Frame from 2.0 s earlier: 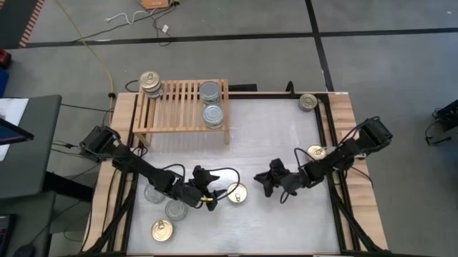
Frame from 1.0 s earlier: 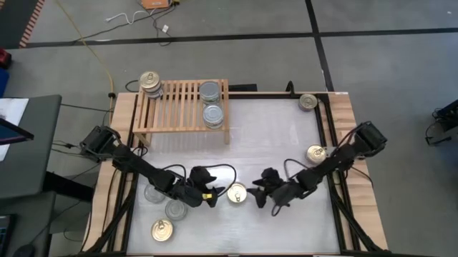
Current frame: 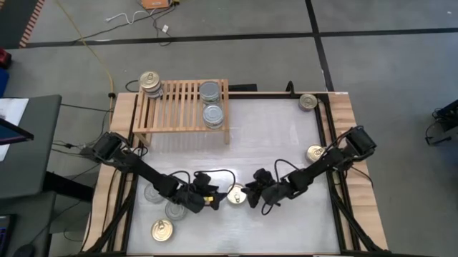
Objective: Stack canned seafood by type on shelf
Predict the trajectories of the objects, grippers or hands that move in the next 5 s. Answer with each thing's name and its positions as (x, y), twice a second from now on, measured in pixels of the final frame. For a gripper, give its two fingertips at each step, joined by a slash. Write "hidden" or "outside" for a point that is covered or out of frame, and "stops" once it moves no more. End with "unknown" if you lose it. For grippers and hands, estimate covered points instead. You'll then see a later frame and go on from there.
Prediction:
gold can with blue label: (237, 194) (239, 196) (240, 196) (240, 196) (242, 195) (245, 194) (247, 194) (247, 194) (244, 192) (241, 191) (242, 188)
robot's left gripper: (220, 188)/(227, 194) (222, 190)/(230, 192) (228, 192)/(235, 194) (231, 194)/(239, 196) (233, 199)/(240, 199) (231, 200)/(239, 198) (233, 191)/(240, 195) (233, 190)/(240, 198) (231, 195)/(238, 199) (226, 192)/(235, 196) (235, 200)/(240, 212)
robot's right gripper: (242, 190)/(246, 186) (244, 188)/(244, 187) (244, 185)/(244, 185) (246, 185)/(246, 185) (246, 184)/(247, 184) (249, 182)/(250, 182) (248, 185)/(249, 185) (256, 178)/(256, 178) (256, 178)/(256, 178) (247, 183)/(248, 183) (250, 183)/(250, 182)

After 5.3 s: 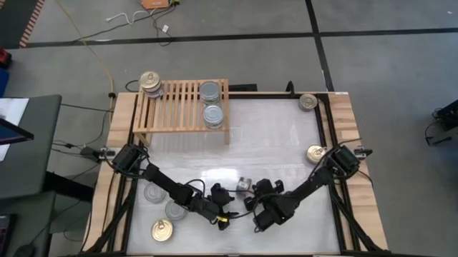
gold can with blue label: (243, 187) (245, 181) (247, 178) hidden hidden hidden (262, 171) (228, 140) (178, 109) (156, 102) (166, 106)
robot's left gripper: (235, 200)/(238, 213) (234, 199)/(238, 212) (241, 197)/(246, 209) (248, 174)/(258, 184) (246, 166)/(257, 174) (244, 171)/(255, 179) (251, 177)/(256, 182) (232, 133)/(236, 138) (167, 102)/(171, 100) (153, 105)/(156, 101) (154, 106)/(158, 99)
robot's right gripper: (253, 185)/(253, 185) (251, 183)/(255, 181) (277, 186)/(285, 179) (289, 191)/(297, 185) (288, 192)/(296, 186) (288, 192)/(296, 186) (288, 192)/(296, 186) (288, 192)/(295, 186) (287, 190)/(295, 185) stops

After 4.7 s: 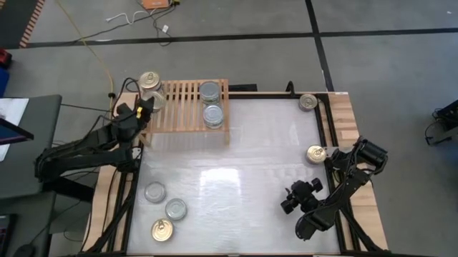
gold can with blue label: (154, 101) (175, 109) (179, 109) (181, 109) (181, 109) (182, 115) (185, 127) (190, 154) (194, 170) hidden hidden
robot's left gripper: (153, 105)/(156, 100) (154, 107)/(158, 99) (162, 110)/(169, 106) (171, 108)/(180, 111) (173, 90)/(184, 90) (182, 91)/(189, 90) (184, 115)/(190, 115) (177, 123)/(182, 124) (192, 162)/(197, 167) (206, 181)/(210, 186) (208, 176)/(214, 183)
robot's right gripper: (286, 187)/(294, 182) (286, 187)/(294, 181) (286, 187)/(294, 182) (285, 188)/(293, 182) (282, 186)/(290, 180) (282, 186)/(290, 180) (282, 186)/(289, 180) (280, 188)/(288, 182) (279, 190)/(286, 184) stops

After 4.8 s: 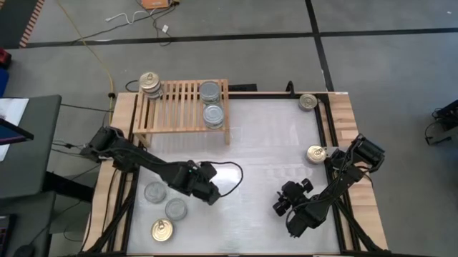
gold can with blue label: hidden hidden hidden hidden hidden hidden hidden hidden (200, 147) (181, 130) (169, 120)
robot's left gripper: (208, 177)/(212, 183) (206, 175)/(214, 185) (206, 176)/(215, 186) (200, 161)/(208, 173) (196, 159)/(203, 171) (196, 162)/(201, 172) (198, 169)/(202, 177) (188, 161)/(194, 170) (193, 142)/(196, 151) (177, 124)/(182, 132) (155, 114)/(162, 121)

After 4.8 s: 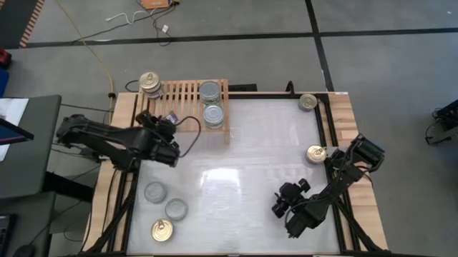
silver can with green label: (176, 210) (176, 210) (176, 210) (176, 210) (176, 210) hidden hidden hidden hidden hidden (188, 214)
robot's left gripper: (162, 116)/(168, 124) (154, 115)/(165, 125) (152, 114)/(166, 128) (150, 123)/(166, 134) (187, 161)/(196, 178) (199, 185)/(208, 202) (194, 183)/(202, 200) (178, 190)/(188, 206) (171, 203)/(182, 215) (202, 188)/(211, 200) (206, 183)/(212, 198)
robot's right gripper: (275, 192)/(282, 186) (273, 189)/(280, 182) (273, 189)/(280, 183) (272, 190)/(279, 184) (271, 191)/(278, 184) (275, 181)/(282, 176) (236, 199)/(240, 191) (228, 210)/(231, 201) (242, 208)/(245, 199) (250, 209)/(254, 200) (245, 207)/(248, 199)

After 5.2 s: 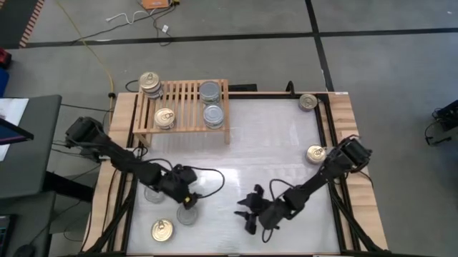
silver can with green label: (188, 214) (188, 214) (189, 213) (201, 209) (229, 195) (232, 182) stops
robot's left gripper: (195, 180)/(201, 196) (182, 195)/(187, 212) (179, 199)/(184, 216) (179, 198)/(185, 215) (183, 199)/(188, 215) (188, 196)/(193, 212) (193, 185)/(200, 201) (197, 174)/(206, 187) (197, 170)/(208, 180) (197, 170)/(208, 183) (203, 171)/(213, 184)
robot's right gripper: (234, 213)/(237, 204) (218, 214)/(219, 204) (193, 212)/(194, 203) (210, 204)/(210, 202) (256, 183)/(257, 181) (284, 190)/(284, 190) (276, 184)/(276, 184) stops

